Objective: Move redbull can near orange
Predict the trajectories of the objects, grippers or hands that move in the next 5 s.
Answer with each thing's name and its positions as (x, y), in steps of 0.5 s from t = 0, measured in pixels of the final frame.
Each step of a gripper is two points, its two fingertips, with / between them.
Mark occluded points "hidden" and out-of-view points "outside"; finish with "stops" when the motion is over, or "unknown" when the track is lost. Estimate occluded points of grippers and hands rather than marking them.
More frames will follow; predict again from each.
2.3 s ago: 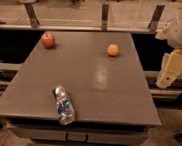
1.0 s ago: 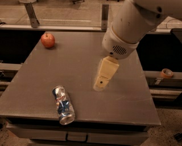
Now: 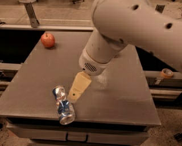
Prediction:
crushed Red Bull can: (64, 105) (64, 105) (64, 105) (64, 105) (66, 104) (65, 102) (65, 87) (65, 86) (69, 78) (75, 64) (80, 46)
robot gripper: (71, 101)/(93, 59) (55, 102)/(83, 68) (48, 103)/(79, 76) (47, 105)/(78, 84) (55, 102)/(69, 92) (54, 99)/(67, 89) (53, 85)/(64, 76) (52, 83)/(63, 74) (55, 75)/(66, 65) (60, 61)/(70, 51) (65, 42)/(75, 33)

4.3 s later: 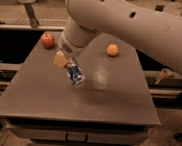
crushed Red Bull can: (73, 70) (78, 52) (81, 42) (85, 38) (93, 34) (102, 28) (109, 23) (114, 20) (113, 22) (115, 22) (118, 25)
robot gripper: (59, 67)/(69, 57) (63, 48)/(73, 39) (65, 39)/(75, 29) (70, 34)/(79, 24) (80, 29)/(86, 20) (91, 22)/(96, 14) (100, 16)/(105, 8) (106, 13)/(110, 6) (105, 14)/(109, 7) (108, 16)/(113, 6) (111, 20)/(116, 9)

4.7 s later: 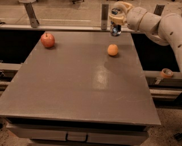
crushed Red Bull can: (116, 22) (119, 27) (122, 31) (124, 35) (124, 38) (124, 39) (121, 40) (118, 43) (117, 44) (118, 46) (119, 50)
orange: (113, 50) (113, 50) (113, 50) (113, 50) (113, 50) (113, 50) (113, 50) (111, 51) (110, 51) (111, 52) (108, 54)
robot gripper: (109, 17)/(115, 6) (112, 21)/(117, 11) (115, 26)/(120, 16) (118, 30)/(122, 20) (119, 33)/(123, 23) (118, 38)/(124, 26) (117, 48)/(130, 21) (118, 50)/(134, 18) (117, 50)/(135, 17) (122, 51)/(139, 17) (125, 52)/(141, 18)

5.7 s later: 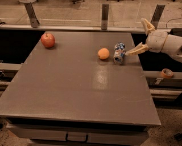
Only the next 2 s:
robot gripper: (126, 54)/(142, 19) (134, 46)/(155, 10) (151, 32)/(181, 0) (168, 11)/(181, 0) outside

